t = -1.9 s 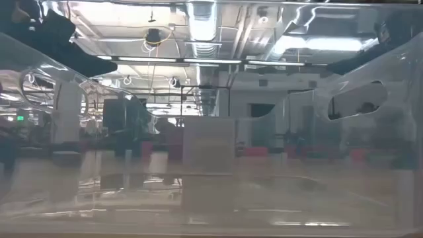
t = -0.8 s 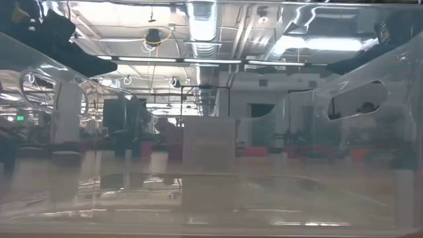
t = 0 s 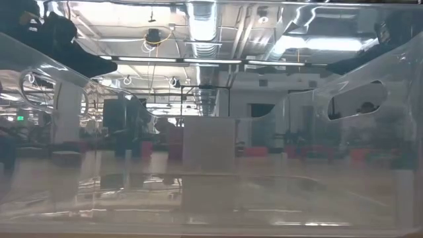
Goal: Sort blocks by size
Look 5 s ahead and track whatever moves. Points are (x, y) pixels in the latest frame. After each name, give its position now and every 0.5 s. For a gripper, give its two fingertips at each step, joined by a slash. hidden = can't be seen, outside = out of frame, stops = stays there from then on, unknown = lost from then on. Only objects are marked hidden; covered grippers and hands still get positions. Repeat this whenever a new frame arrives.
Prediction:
red block: (312, 153) (312, 153) (312, 153) (312, 153) (312, 153) (312, 153) (299, 130) (268, 74) (246, 57) (222, 115) (196, 166)
robot's left gripper: (116, 71)/(115, 71) (117, 69)/(117, 69) (117, 62)/(117, 61) (130, 64)/(130, 63) (139, 69)/(142, 68) (138, 80)/(140, 78) (138, 79)/(141, 76) (139, 81)/(142, 78) (139, 81)/(141, 74) (148, 93)/(150, 86) (174, 119)/(175, 117)
robot's right gripper: (328, 69)/(326, 69) (327, 62)/(326, 63) (325, 63)/(324, 65) (305, 106)/(305, 106) (306, 127)/(307, 126) (321, 156)/(319, 153) (291, 135)/(290, 136) (244, 43)/(236, 56) (255, 22)/(233, 48) (241, 18)/(219, 51) (251, 69)/(240, 82)

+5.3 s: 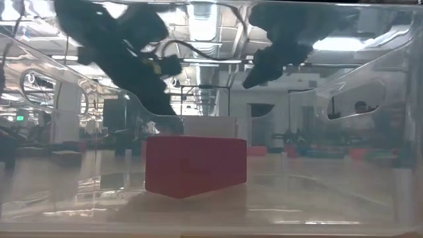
red block: (177, 145) (177, 145) (179, 103) (177, 33) (187, 52) (180, 111) (169, 138) stops
blue toy brick: (128, 145) (128, 145) (128, 145) (128, 145) (128, 145) (128, 145) (128, 145) (128, 145) (125, 143) (134, 114) (200, 54)
robot's left gripper: (188, 129)/(191, 131) (188, 149)/(190, 153) (189, 110)/(189, 108) (186, 33)/(179, 14) (212, 54)/(203, 33) (210, 48)/(194, 9) (138, 100)/(129, 108) (136, 125)/(129, 129) (123, 154)/(117, 157) (142, 106)/(140, 105) (197, 55)/(193, 46)
robot's right gripper: (256, 74)/(246, 86) (262, 70)/(249, 83) (277, 72)/(267, 82) (288, 84)/(281, 88) (301, 103)/(294, 105) (301, 93)/(296, 98) (295, 79)/(289, 87) (297, 85)/(289, 92) (295, 84)/(287, 91) (299, 81)/(290, 90) (305, 90)/(296, 97)

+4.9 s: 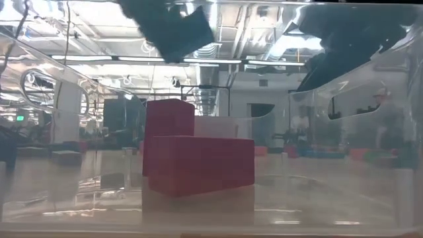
red block: (202, 165) (190, 166) (187, 167) stops
blue toy brick: (184, 36) (261, 127) (290, 138) stops
blue toy brick: hidden hidden hidden hidden hidden hidden (215, 85) (221, 56) (216, 104) (237, 123) (254, 139)
robot's left gripper: (188, 54)/(185, 46) (218, 73)/(205, 44) (203, 110)/(190, 115) (208, 121)/(197, 127) (202, 145)/(190, 150) (196, 139)/(192, 141) (226, 71)/(222, 68) (246, 30)/(244, 17) (220, 50)/(213, 19) (80, 91)/(54, 88) (17, 114)/(9, 107)
robot's right gripper: (304, 89)/(296, 97) (315, 101)/(306, 106) (317, 95)/(308, 100) (319, 90)/(309, 94) (314, 83)/(304, 89) (312, 83)/(303, 88) (310, 89)/(304, 94) (308, 88)/(302, 93) stops

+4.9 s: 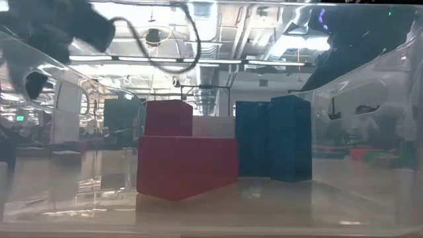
red block: (187, 167) (187, 167) (187, 167) (187, 167) (187, 167) (187, 167) (189, 168) (193, 168) (197, 170) stops
blue toy brick: (4, 153) (4, 153) (4, 153) (3, 153) (4, 145) (64, 77) (97, 78) (87, 142) (81, 169) (79, 175) (79, 175)
robot's left gripper: (30, 100)/(21, 92) (0, 135)/outside outside outside outside (64, 93)/(62, 86) (194, 8)/outside (98, 35)/outside outside outside outside
robot's right gripper: (306, 90)/(301, 94) (304, 91)/(298, 94) (303, 89)/(297, 92) (302, 88)/(296, 91) (302, 88)/(296, 91) (302, 88)/(296, 91) (300, 89)/(295, 92) (301, 90)/(295, 93) (298, 90)/(293, 92) (298, 90)/(292, 91) (300, 82)/(291, 86)

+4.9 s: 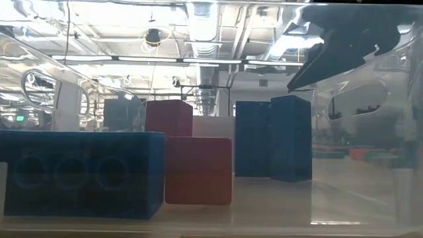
red block: (198, 171) (198, 171) (198, 171) (198, 171) (208, 171) (226, 172) (231, 174) stops
yellow block: hidden hidden hidden hidden hidden (141, 132) (102, 135) stops
robot's left gripper: outside outside outside (55, 39)/(20, 40) (211, 20)/(203, 0) (89, 85)/(43, 55) outside outside outside outside outside
robot's right gripper: (298, 83)/(290, 86) (301, 80)/(292, 85) (301, 80)/(292, 85) (301, 82)/(293, 88) (315, 77)/(304, 86) (323, 78)/(311, 86) (323, 78)/(311, 86) (320, 76)/(309, 84) (318, 75)/(307, 83) (316, 72)/(306, 81) (312, 74)/(303, 82)

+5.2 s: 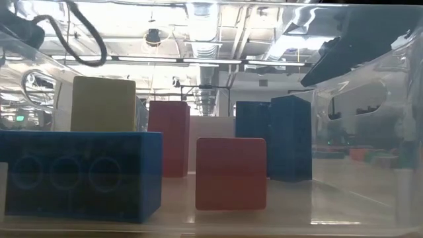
red block: (231, 174) (231, 174) (231, 174) (231, 174) (231, 174) (234, 174) (251, 174) (268, 174) stops
red block: (168, 139) (168, 139) (168, 139) (168, 139) (168, 139) (170, 139) (179, 139) (189, 139) stops
blue toy brick: (290, 138) (290, 138) (290, 138) (290, 138) (290, 138) (292, 138) (302, 139) (313, 139) stops
blue toy brick: (254, 139) (254, 139) (254, 139) (254, 139) (254, 139) (256, 139) (265, 139) (274, 139) stops
blue toy brick: (75, 176) (75, 176) (75, 176) (75, 176) (75, 176) (79, 176) (99, 177) (119, 177) (123, 177) stops
yellow block: (102, 135) (102, 135) (102, 135) (102, 135) (102, 135) (106, 135) (121, 135) (136, 135) stops
clear plastic bin: (210, 119) (210, 119) (210, 119) (210, 119) (210, 119) (213, 119) (226, 119) (239, 119) stops
robot's left gripper: outside outside outside outside outside (8, 134)/outside (133, 63)/(127, 59) (186, 92)/(188, 92) (193, 122)/(196, 123) (178, 115)/(178, 113) (164, 121)/(150, 123)
robot's right gripper: (314, 74)/(304, 82) (315, 73)/(304, 81) (314, 72)/(304, 81) (315, 72)/(304, 81) (315, 72)/(304, 81) (310, 75)/(301, 83) (312, 75)/(302, 82) (291, 77)/(287, 83) (281, 82)/(280, 86) stops

